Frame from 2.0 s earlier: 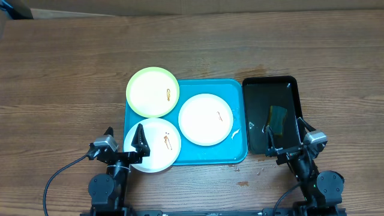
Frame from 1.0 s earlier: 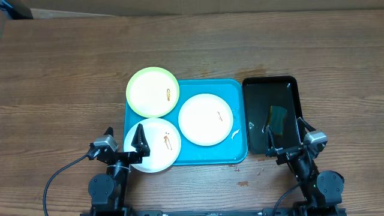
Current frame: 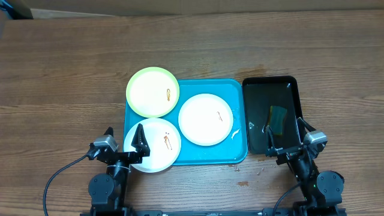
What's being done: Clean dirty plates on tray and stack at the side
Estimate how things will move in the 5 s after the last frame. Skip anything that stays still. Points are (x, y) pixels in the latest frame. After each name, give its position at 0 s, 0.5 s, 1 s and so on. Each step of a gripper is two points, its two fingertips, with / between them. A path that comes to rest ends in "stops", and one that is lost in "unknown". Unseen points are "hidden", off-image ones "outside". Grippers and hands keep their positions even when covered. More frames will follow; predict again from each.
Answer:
robot's left gripper: (112, 128)/(139, 125) (112, 128)/(139, 125) (112, 128)/(139, 125) (112, 128)/(139, 125) (112, 128)/(139, 125) (108, 124)/(137, 120) (124, 119)/(153, 112) (149, 120)/(165, 115) (159, 126)/(179, 124) (167, 121)/(186, 119) (173, 122)/(189, 121)
robot's right gripper: (268, 127)/(298, 119) (268, 127)/(298, 119) (268, 127)/(298, 119) (268, 127)/(298, 119) (268, 127)/(298, 119) (268, 127)/(298, 119) (268, 127)/(298, 119) (268, 129)/(297, 121) (272, 102)/(304, 100) (264, 98)/(289, 103) (263, 109)/(286, 115)

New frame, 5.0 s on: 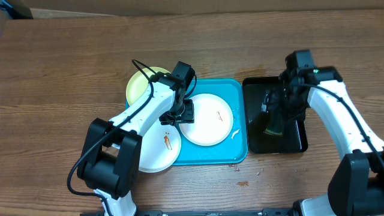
green and yellow sponge: (277, 121) (274, 123) (274, 126) (275, 128) (274, 129) (273, 130) (273, 131) (273, 128) (275, 124) (273, 127) (272, 126)
robot's left gripper: (173, 122)/(189, 121) (175, 120)/(191, 119) (174, 119)/(192, 118) (174, 119)/(192, 118) (175, 120)/(192, 118) (177, 120)/(190, 119) (176, 119)/(189, 119) (183, 118)/(183, 118) (179, 117)/(186, 116) (180, 115)/(186, 114) (179, 120)/(184, 120)
robot's right gripper: (263, 109)/(286, 115) (264, 130)/(280, 134) (265, 120)/(284, 125) (271, 116)/(289, 120) (272, 119)/(289, 124) (266, 125)/(287, 131) (271, 128)/(280, 131) (277, 126)/(277, 126) (279, 119)/(279, 119) (276, 122)/(276, 122) (274, 121)/(274, 121)

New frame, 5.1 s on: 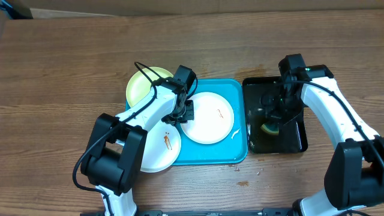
white plate: (207, 118) (209, 117) (209, 116) (209, 116) (209, 116) (208, 117) (207, 117) (208, 117) (208, 117) (207, 109) (208, 97)
green and yellow sponge: (271, 125) (254, 119) (238, 114) (231, 116) (227, 118) (225, 116) (230, 109) (245, 95) (268, 115) (273, 126) (274, 122)
robot's left gripper: (181, 120)/(182, 120) (183, 117)/(183, 117) (183, 117)/(183, 117) (183, 117)/(183, 117) (183, 118)/(183, 118) (183, 118)/(183, 118) (182, 119)/(182, 119) (182, 119)/(182, 119) (182, 119)/(182, 119) (180, 107)/(181, 107) (182, 95)/(182, 95)
robot's right gripper: (273, 121)/(273, 121) (262, 113)/(262, 113) (227, 104)/(227, 104) (226, 111)/(228, 110) (225, 116)/(232, 113) (227, 115)/(227, 115) (209, 125)/(209, 125) (232, 91)/(232, 91) (274, 110)/(274, 110) (267, 126)/(284, 130) (287, 97)/(305, 105)

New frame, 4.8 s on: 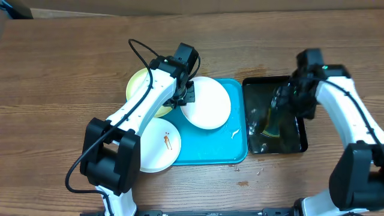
white plate: (205, 103) (211, 88) (234, 79) (256, 70) (260, 62) (264, 55) (269, 56) (214, 46) (161, 58) (110, 83) (80, 98)
robot's left gripper: (180, 102)/(180, 102) (185, 87)/(185, 87) (212, 81)/(212, 81) (227, 64)/(227, 64) (243, 51)/(243, 51) (246, 45)/(246, 45) (250, 50)/(250, 50) (210, 48)/(210, 48) (83, 77)/(83, 77) (58, 110)/(58, 110) (61, 115)/(68, 106)
robot's right gripper: (274, 107)/(296, 115) (313, 101)/(313, 101) (311, 116)/(311, 116) (328, 97)/(330, 99) (324, 88)/(343, 110) stops

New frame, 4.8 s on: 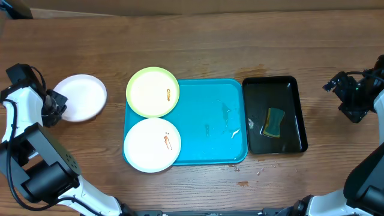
light green plate: (152, 92) (152, 92) (152, 92) (152, 92) (152, 92) (152, 92) (152, 92) (153, 92) (154, 92) (172, 98) (190, 104)
robot's left gripper: (59, 117)/(62, 112) (73, 96)/(80, 87) (140, 117)/(148, 114) (180, 129)/(191, 128) (164, 115)/(169, 114) (108, 91)/(122, 88) (117, 91)/(130, 89) (126, 92)/(136, 91) (128, 92)/(138, 90) (136, 92)/(142, 92) (167, 95)/(174, 96)

